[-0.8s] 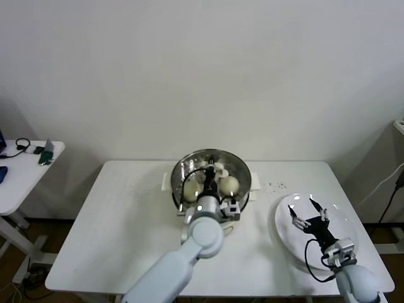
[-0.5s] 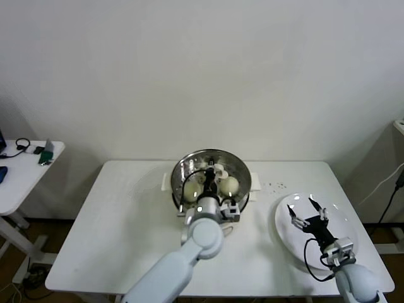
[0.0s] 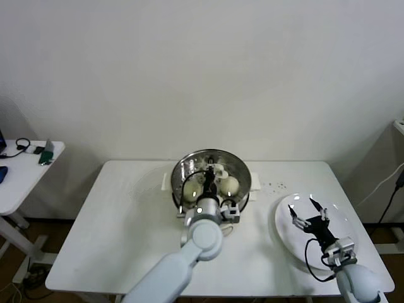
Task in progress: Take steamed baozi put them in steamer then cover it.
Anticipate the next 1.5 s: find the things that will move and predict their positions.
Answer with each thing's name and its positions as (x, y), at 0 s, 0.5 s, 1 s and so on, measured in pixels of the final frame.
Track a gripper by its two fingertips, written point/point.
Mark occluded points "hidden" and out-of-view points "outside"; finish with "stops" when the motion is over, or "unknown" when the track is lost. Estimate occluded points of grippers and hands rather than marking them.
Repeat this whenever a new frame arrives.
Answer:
robot's left gripper: (205, 161)/(205, 165) (204, 156)/(205, 170) (190, 162)/(195, 181) (117, 176)/(138, 191)

